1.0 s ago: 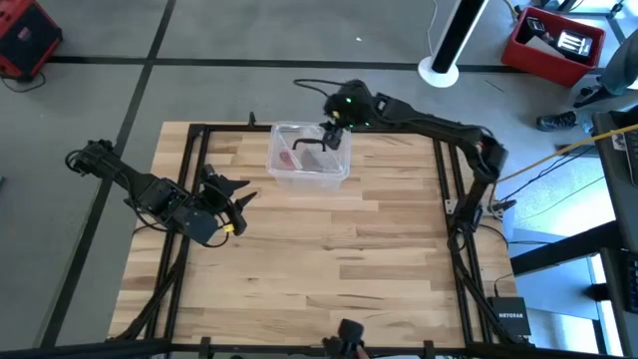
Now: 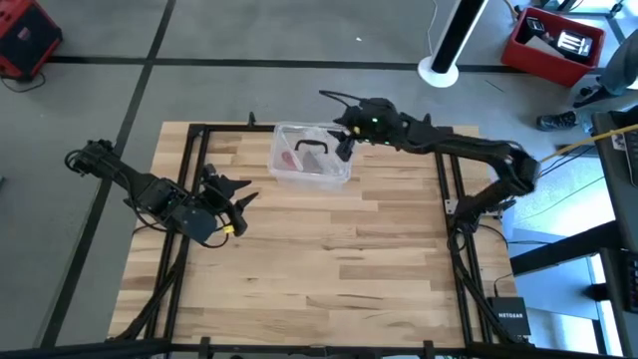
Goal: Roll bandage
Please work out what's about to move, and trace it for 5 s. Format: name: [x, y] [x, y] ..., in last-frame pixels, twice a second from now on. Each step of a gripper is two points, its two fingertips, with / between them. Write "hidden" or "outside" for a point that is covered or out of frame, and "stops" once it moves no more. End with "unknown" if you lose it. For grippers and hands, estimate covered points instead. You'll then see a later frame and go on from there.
robot's left gripper: [252, 182]/[258, 192] [268, 205]/[269, 210] [263, 199]/[263, 199] [253, 198]/[253, 198] [248, 197]/[248, 197] [245, 191]/[245, 191] stops
robot's right gripper: [327, 131]/[332, 122] [364, 163]/[365, 156] [384, 186]/[384, 186] [395, 186]/[395, 186] [394, 192]/[394, 192] stops

